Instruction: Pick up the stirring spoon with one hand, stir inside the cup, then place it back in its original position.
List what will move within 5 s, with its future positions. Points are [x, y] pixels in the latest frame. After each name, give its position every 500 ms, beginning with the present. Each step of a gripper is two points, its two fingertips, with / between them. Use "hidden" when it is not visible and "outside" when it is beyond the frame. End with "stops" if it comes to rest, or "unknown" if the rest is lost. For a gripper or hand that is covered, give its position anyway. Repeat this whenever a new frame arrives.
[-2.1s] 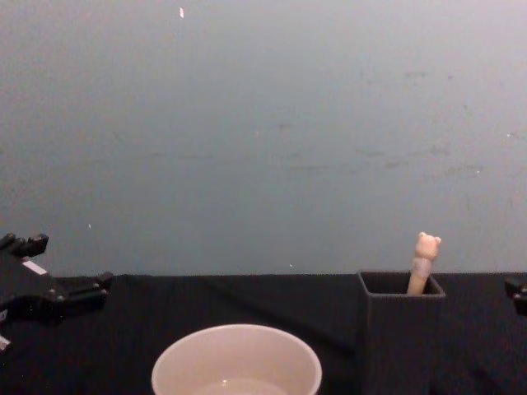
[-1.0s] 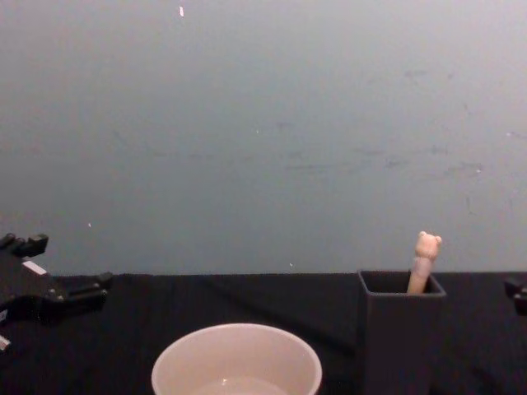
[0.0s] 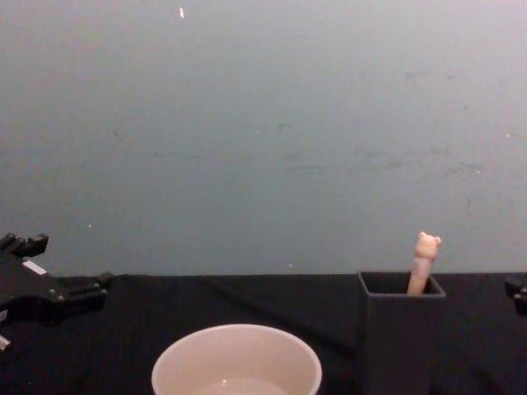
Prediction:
stirring spoon with bear-shaped handle: [408, 319] [408, 319] [408, 319] [408, 319] [408, 319] [408, 319] [408, 319] [408, 319] [413, 317] [412, 254] [411, 191]
robot's right gripper: [515, 286]/outside [512, 287]/outside [492, 280]/outside [447, 273]/[498, 255] [400, 258]/[451, 245] [388, 262]/[438, 250] [387, 263]/[437, 250] [395, 259]/[428, 251] [408, 257]/[419, 254] [400, 224]/[410, 221] [404, 128]/[415, 125]

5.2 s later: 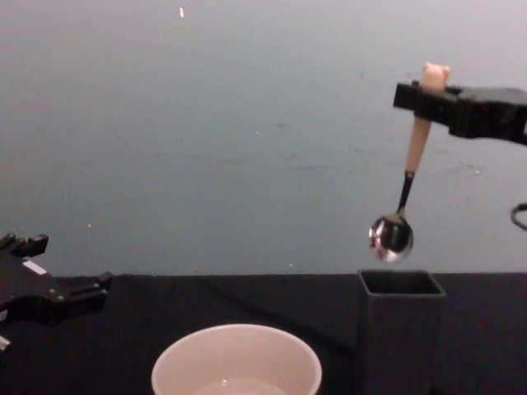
stirring spoon with bear-shaped handle: [411, 166] [340, 203] [269, 240] [248, 292] [237, 324] [255, 327] [261, 341] [243, 345] [238, 328] [266, 322] [269, 318]
robot's right gripper: [403, 96]/[414, 94] [338, 86]/[349, 83] [254, 166]/[266, 161] [229, 233]/[240, 225] [216, 266]/[227, 257] [236, 265]/[247, 256] [257, 276]/[267, 266] [211, 285]/[222, 274] [223, 259]/[234, 250] [250, 255]/[261, 247] [261, 279]/[272, 269]

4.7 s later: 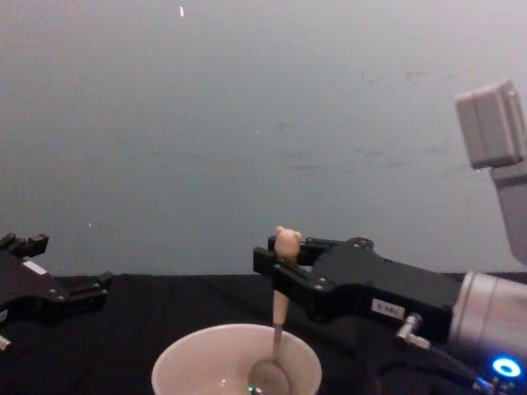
stirring spoon with bear-shaped handle: [278, 319] [264, 317] [250, 315] [250, 311] [276, 311] [272, 355] [233, 346] [256, 318] [276, 319] [255, 323] [235, 327]
robot's right gripper: [262, 258]/[273, 249] [243, 289]/[254, 278] [205, 270]/[218, 260] [233, 251]/[245, 243] [258, 251]/[270, 242] [251, 289]/[263, 278] [213, 283]/[225, 272] [239, 256]/[251, 248] [259, 259]/[270, 250] [261, 291]/[273, 280] [209, 278]/[222, 268]

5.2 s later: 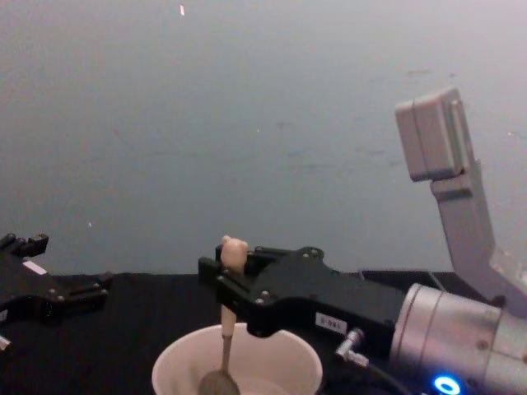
stirring spoon with bear-shaped handle: [226, 328] [239, 325] [251, 321] [255, 315] [261, 287] [294, 235] [351, 191] [398, 174] [407, 215] [399, 262] [397, 290]
robot's right gripper: [208, 267]/[221, 258] [240, 262]/[252, 253] [240, 261]/[252, 252] [237, 260]/[249, 251] [239, 229]/[251, 221] [271, 159]/[284, 152] [331, 103]/[344, 97] [390, 103]/[402, 97] [397, 149]/[410, 144] [381, 199]/[394, 195] [386, 229]/[398, 225]

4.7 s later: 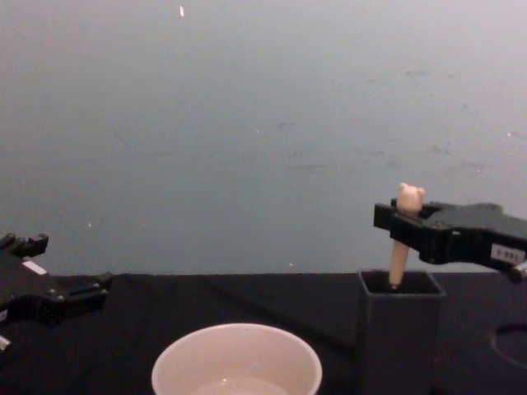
stirring spoon with bear-shaped handle: [395, 278] [399, 298] [400, 306] [402, 314] [405, 319] [409, 318] stops
robot's right gripper: [383, 215]/[395, 212] [387, 236]/[399, 233] [390, 253]/[403, 249] [392, 261]/[405, 258] [385, 262]/[409, 255] [370, 265]/[421, 251] [373, 230]/[430, 216] [450, 193]/[514, 182] [454, 295]/[517, 275] [452, 309]/[514, 287] [452, 307]/[514, 286]

